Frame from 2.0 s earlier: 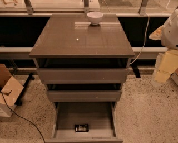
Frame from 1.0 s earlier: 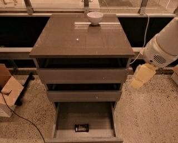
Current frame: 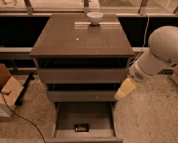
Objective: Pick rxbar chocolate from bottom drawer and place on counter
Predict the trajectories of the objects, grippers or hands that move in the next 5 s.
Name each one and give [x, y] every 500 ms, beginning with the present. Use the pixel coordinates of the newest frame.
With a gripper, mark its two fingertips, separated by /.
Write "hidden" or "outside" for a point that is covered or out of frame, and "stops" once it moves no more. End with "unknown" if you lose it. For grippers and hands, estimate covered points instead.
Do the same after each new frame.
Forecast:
robot gripper: [117, 98]/[129, 71] [112, 99]/[125, 73] [104, 100]/[119, 78] [99, 102]/[117, 83] [96, 104]/[116, 89] [91, 108]/[114, 97] [87, 110]/[111, 102] [84, 113]/[108, 107] [82, 115]/[105, 111] [80, 117]/[103, 115] [79, 118]/[101, 120]

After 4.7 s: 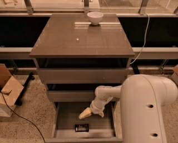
robot gripper: [80, 118]/[103, 117] [79, 118]/[101, 121] [78, 118]/[99, 122] [76, 118]/[98, 123] [75, 118]/[95, 124] [74, 118]/[94, 124] [72, 120]/[93, 125] [71, 121]/[92, 127] [71, 121]/[91, 128] [71, 122]/[90, 129] [72, 123]/[90, 129]

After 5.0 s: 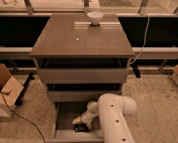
black rxbar chocolate bar: [82, 128] [80, 128] [74, 128] [74, 128] [76, 127] [80, 127] [83, 127] [88, 125] [95, 122] [102, 119] [106, 111]
robot gripper: [72, 123]/[90, 129] [76, 126]/[86, 129] [78, 128]/[80, 128] [78, 127]/[80, 127] [79, 125]/[80, 126] [81, 124]/[82, 125] [84, 123]/[85, 124] [89, 122]/[90, 123] [97, 120]/[98, 121] [103, 117]/[104, 118] [108, 109]/[109, 111]

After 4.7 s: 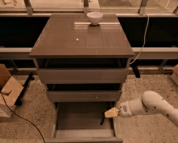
black rxbar chocolate bar: [103, 118] [107, 108] [111, 98] [115, 86] [124, 71] [128, 60] [124, 57] [117, 51] [108, 44] [98, 40] [94, 40]
robot gripper: [105, 115]/[106, 116] [109, 107]/[110, 108] [113, 95]/[114, 96] [117, 80]/[119, 81] [125, 61]/[126, 64] [130, 48]/[131, 51] [125, 47]/[127, 49] [117, 41]/[119, 43] [108, 33]/[110, 35] [100, 30]/[101, 32] [93, 30]/[94, 32]

